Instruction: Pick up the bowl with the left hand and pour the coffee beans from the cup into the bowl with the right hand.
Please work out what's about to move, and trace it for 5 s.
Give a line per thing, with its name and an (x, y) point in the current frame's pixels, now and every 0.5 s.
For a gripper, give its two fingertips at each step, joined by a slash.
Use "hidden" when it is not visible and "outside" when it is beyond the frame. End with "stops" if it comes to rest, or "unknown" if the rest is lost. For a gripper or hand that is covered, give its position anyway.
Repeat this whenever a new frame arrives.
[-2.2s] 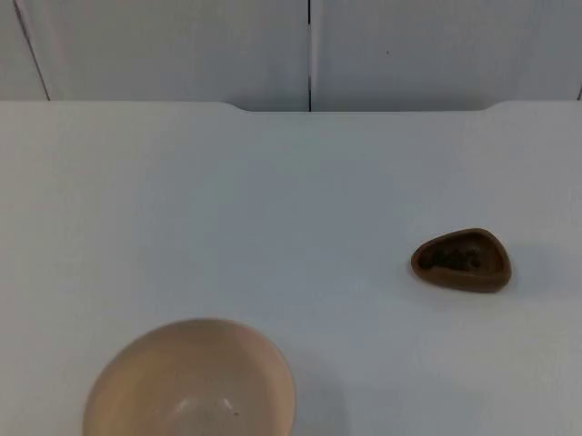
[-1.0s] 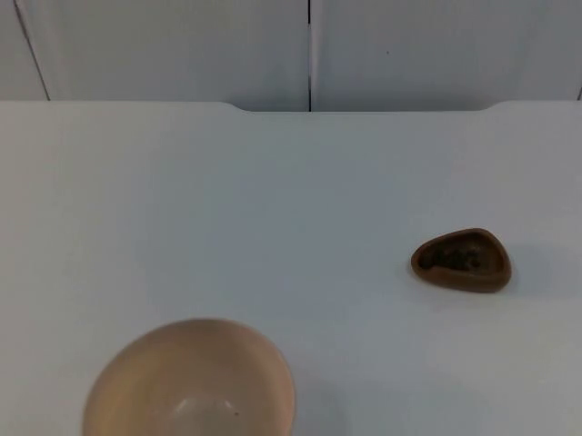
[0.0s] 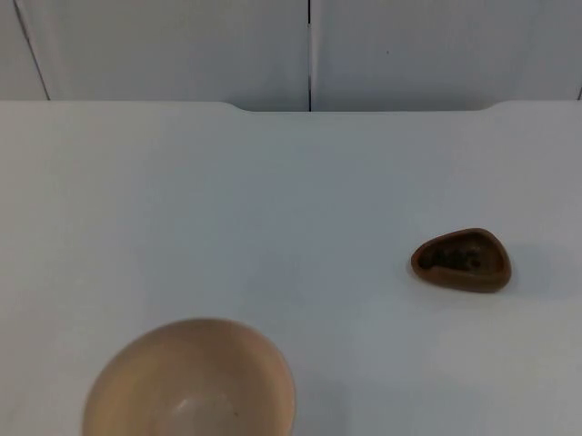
robot's left gripper: outside outside outside outside/(18, 265) outside/(43, 312) outside/(45, 339) outside/(77, 368) outside/(82, 382) outside/(98, 394) outside/(102, 380) (38, 406)/(123, 408)

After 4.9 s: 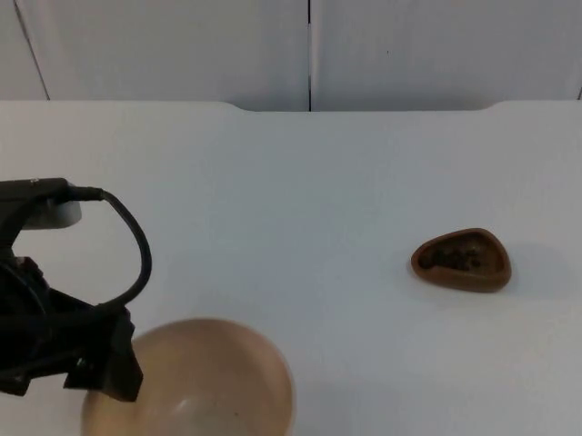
beige plastic bowl: (190, 401) (189, 401) (187, 393) (200, 344) (215, 265) (262, 260) (297, 287) (311, 303) (321, 294) (329, 291) (336, 307)
robot's left gripper: (24, 386)/(112, 389) (43, 424)/(127, 426) (75, 414)/(96, 414) (114, 334)/(115, 334) (134, 249)/(136, 249) (172, 216)/(173, 216) (227, 263)/(228, 263) (220, 274)/(222, 274) (255, 256)/(257, 256) (253, 290)/(254, 290) (259, 289)/(260, 289)

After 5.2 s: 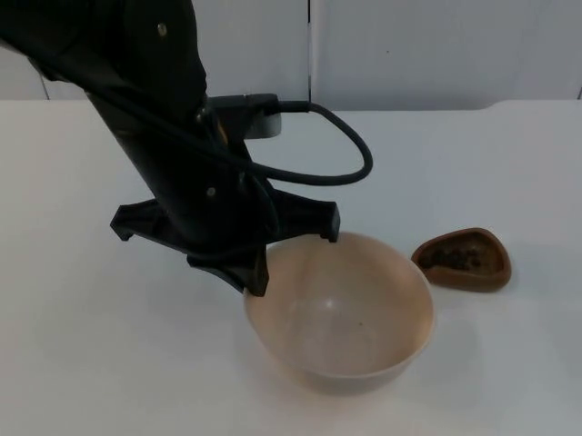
brown wooden cup: (463, 261) (463, 261) (463, 261) (463, 261) (463, 261) (463, 261) (463, 261) (463, 261) (465, 259) (469, 256) (473, 253)
robot's right gripper: outside outside (570, 51)/outside (532, 119)/outside (510, 186)/outside (489, 229)/(572, 223) (482, 257)/(557, 251) (479, 257)/(543, 254) (478, 271)/(542, 267) (487, 267)/(518, 266) (496, 264)/(508, 263)

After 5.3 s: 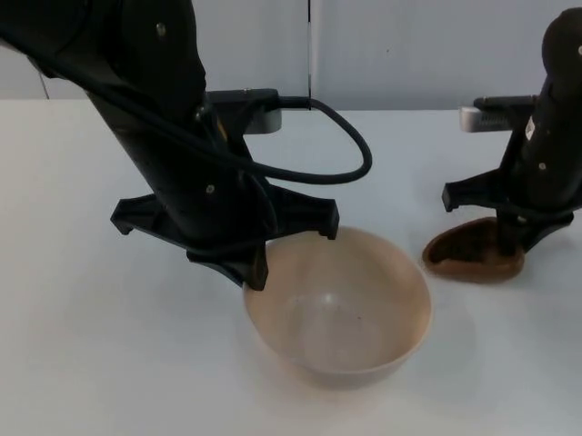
beige plastic bowl: (337, 309) (338, 308) (340, 308) (353, 316) (386, 337) (394, 341) stops
brown wooden cup: (476, 251) (503, 183) (553, 126) (569, 115) (537, 127) (520, 132) (507, 135) (503, 132) (504, 126) (500, 130) (481, 119)
coffee beans: (460, 252) (485, 185) (537, 131) (555, 123) (512, 142) (492, 149) (477, 154) (473, 154) (477, 151) (475, 168) (457, 167)
robot's left gripper: (259, 282)/(260, 282) (259, 282)/(260, 282) (259, 282)/(260, 282) (262, 283)/(263, 283) (294, 302)/(296, 302) (309, 310)/(310, 311) stops
robot's right gripper: (501, 251)/(512, 251) (525, 189)/(537, 188) outside outside outside (531, 126)/(545, 119) (513, 109)/(526, 99) (523, 93)/(535, 82) (521, 81)/(532, 69) (509, 95)/(518, 80) (485, 79)/(493, 62)

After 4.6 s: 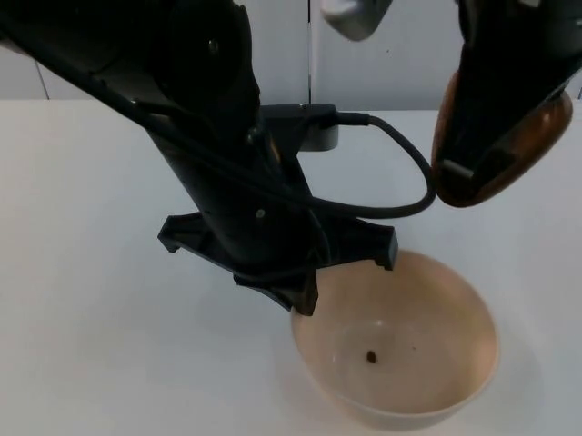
brown wooden cup: (499, 132) (476, 116) (475, 107) (462, 102) (455, 104) (461, 116) (486, 128) (514, 146) (509, 179) (517, 182) (535, 165)
coffee beans: (475, 173) (453, 166) hidden (377, 388) (378, 385) (379, 383) (379, 385) (379, 385) (379, 385) (381, 383) (384, 380)
robot's right gripper: (505, 95)/(514, 80) (480, 75)/(488, 57) (481, 68)/(488, 49) (468, 55)/(476, 37) (465, 70)/(471, 52) (464, 63)/(470, 44) (496, 102)/(504, 85) (532, 108)/(543, 92) (530, 152)/(542, 137) (542, 153)/(556, 145) (561, 155)/(574, 151)

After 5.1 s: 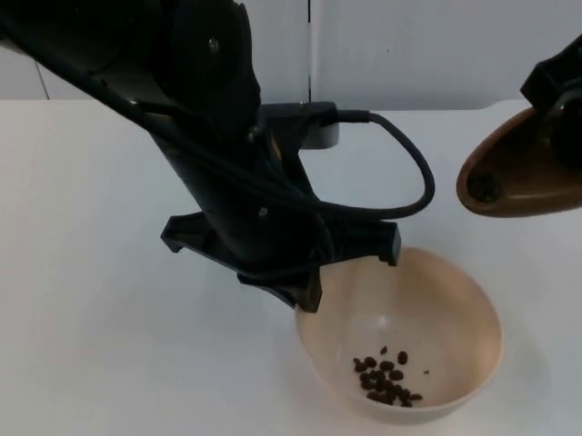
beige plastic bowl: (399, 334) (335, 279) (293, 259) (290, 272) stops
brown wooden cup: (538, 162) (536, 180) (534, 206) (521, 248) (513, 278) (520, 284) stops
coffee beans: (385, 380) (327, 321) (290, 297) (288, 308) (289, 306) stops
robot's left gripper: (313, 305)/(314, 305) (260, 244)/(262, 244) (218, 246)/(219, 246) (220, 261)/(222, 261) (221, 260)/(223, 260) (221, 256)/(222, 256) (194, 255)/(253, 254) (189, 215)/(262, 211) (169, 69)/(252, 57) outside outside
robot's right gripper: (563, 154)/(576, 150) (552, 153)/(565, 150) (574, 202)/outside (541, 258)/(552, 257) (551, 279)/(563, 279) (546, 290)/(557, 290) (527, 291)/(574, 291) (530, 227)/outside outside outside outside

